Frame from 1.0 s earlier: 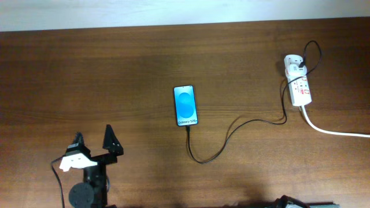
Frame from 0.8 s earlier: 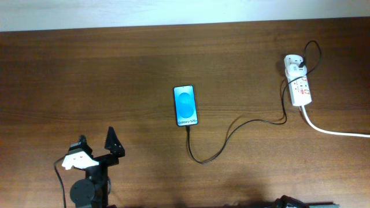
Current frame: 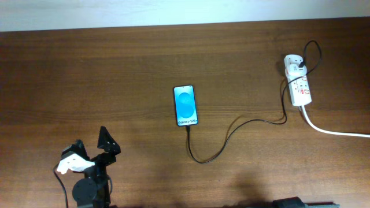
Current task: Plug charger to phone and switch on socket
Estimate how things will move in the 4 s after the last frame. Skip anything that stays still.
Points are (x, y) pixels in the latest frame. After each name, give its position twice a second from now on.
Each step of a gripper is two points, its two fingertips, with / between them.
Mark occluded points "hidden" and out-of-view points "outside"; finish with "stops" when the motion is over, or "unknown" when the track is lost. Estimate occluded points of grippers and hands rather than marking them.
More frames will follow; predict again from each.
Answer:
robot's left gripper: (80, 141)/(102, 128) (80, 141)/(103, 128) (80, 141)/(103, 128) (80, 141)/(103, 128) (85, 137)/(114, 129) (90, 133)/(122, 132) stops
robot's right gripper: outside (366, 148)/outside (281, 119)/(314, 124) (291, 123)/(323, 131) (291, 123)/(323, 131) (291, 123)/(323, 131) (263, 124)/(294, 123) stops

